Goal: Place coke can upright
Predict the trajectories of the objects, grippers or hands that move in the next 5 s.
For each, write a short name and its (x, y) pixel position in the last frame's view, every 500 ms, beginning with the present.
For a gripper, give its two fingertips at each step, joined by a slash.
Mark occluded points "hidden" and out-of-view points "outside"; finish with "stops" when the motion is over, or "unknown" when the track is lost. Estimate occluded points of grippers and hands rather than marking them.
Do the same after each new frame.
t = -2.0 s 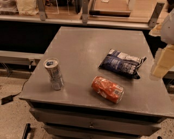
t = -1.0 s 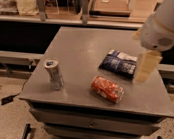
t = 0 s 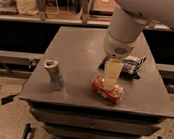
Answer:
red coke can: (108, 89) (108, 89) (108, 89) (108, 89) (108, 89) (108, 89) (108, 89) (109, 87) (110, 80) (109, 80) (117, 73)
robot gripper: (108, 89)/(109, 48) (105, 88)/(108, 47) (101, 87)/(107, 47) (96, 90)/(105, 50) (92, 95)/(103, 55) (90, 99)/(101, 61) (90, 100)/(101, 66) (94, 92)/(102, 73) (95, 84)/(101, 69) (95, 84)/(101, 69) (103, 75)/(107, 60)

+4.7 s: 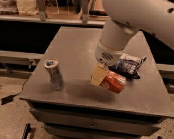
red coke can: (110, 80) (120, 70) (128, 62) (123, 64) (115, 67) (109, 71) (109, 74) (107, 83) (106, 83) (105, 83) (105, 84)
robot gripper: (95, 84)/(101, 69) (108, 70)/(110, 56) (119, 61)/(118, 46) (114, 63)/(113, 48) (107, 66)/(106, 51) (102, 69)/(102, 54) (103, 73)/(102, 58) (101, 83)/(101, 66) (100, 83)/(100, 66) (101, 85)/(100, 65) (104, 91)/(103, 61)

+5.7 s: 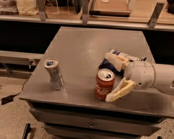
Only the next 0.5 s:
robot gripper: (108, 99)/(106, 56) (122, 90)/(117, 46)

